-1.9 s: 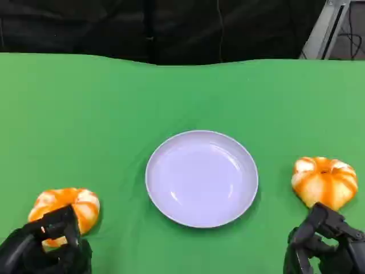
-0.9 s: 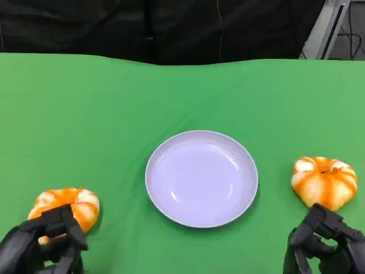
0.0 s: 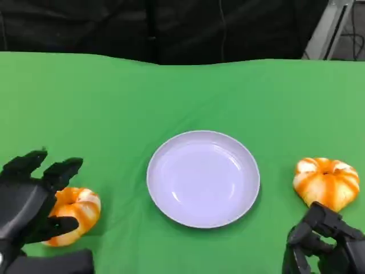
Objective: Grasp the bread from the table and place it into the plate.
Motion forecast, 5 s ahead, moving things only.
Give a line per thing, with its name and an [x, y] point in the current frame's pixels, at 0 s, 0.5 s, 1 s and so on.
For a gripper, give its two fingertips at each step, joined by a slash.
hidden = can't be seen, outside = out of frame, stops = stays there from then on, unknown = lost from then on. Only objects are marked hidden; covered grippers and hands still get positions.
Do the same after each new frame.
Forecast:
orange-striped ring bread: [64, 216] [67, 215] [65, 216] [64, 217] [64, 217] [77, 193] [98, 180] [84, 189] [87, 194] [90, 197] [90, 197]
left gripper: [78, 223]/[82, 161] [87, 240]/[77, 197] [85, 238]/[74, 200] [84, 230]/[76, 204] [86, 223]/[80, 203] [98, 195]/[90, 183] [130, 166]/[123, 159] [174, 154]/[170, 145] [155, 170]/[161, 149] [135, 186]/[148, 152] [110, 206]/[125, 159]

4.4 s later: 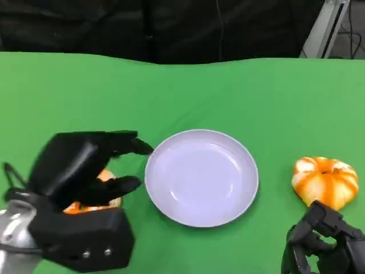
left gripper: [140, 182]/[153, 151] [115, 202]/[129, 157] [90, 221]/[106, 163] [66, 241]/[83, 170] [72, 233]/[87, 162] [77, 227]/[91, 156] [85, 219]/[99, 151] [94, 210]/[107, 145] [94, 208]/[108, 145] [90, 214]/[101, 157] [92, 216]/[104, 165]

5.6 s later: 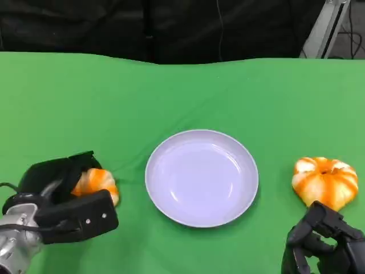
orange-striped ring bread: [88, 195] [84, 175] [91, 155] [121, 145] [171, 144] [192, 153] [191, 174] [190, 186] stops
left gripper: [98, 207]/[102, 170] [97, 186]/[99, 152] [106, 168]/[106, 134] [135, 159]/[136, 124] [184, 159]/[188, 125] [202, 167]/[212, 133] [199, 186]/[215, 144] [190, 199]/[208, 155] [173, 204]/[186, 166] [157, 210]/[165, 177] [136, 217]/[139, 193]
right gripper: [297, 234]/[291, 244] [297, 234]/[292, 244] [298, 233]/[292, 244] [297, 233]/[291, 243] [294, 232]/[288, 242] stops

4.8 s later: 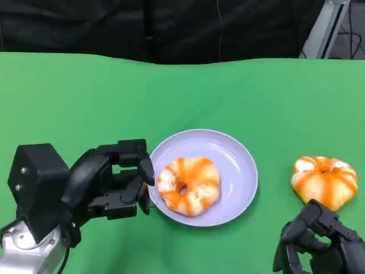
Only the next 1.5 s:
left gripper: [147, 213]/[152, 184] [120, 224]/[119, 207] [93, 235]/[86, 229] [66, 247]/[52, 252]

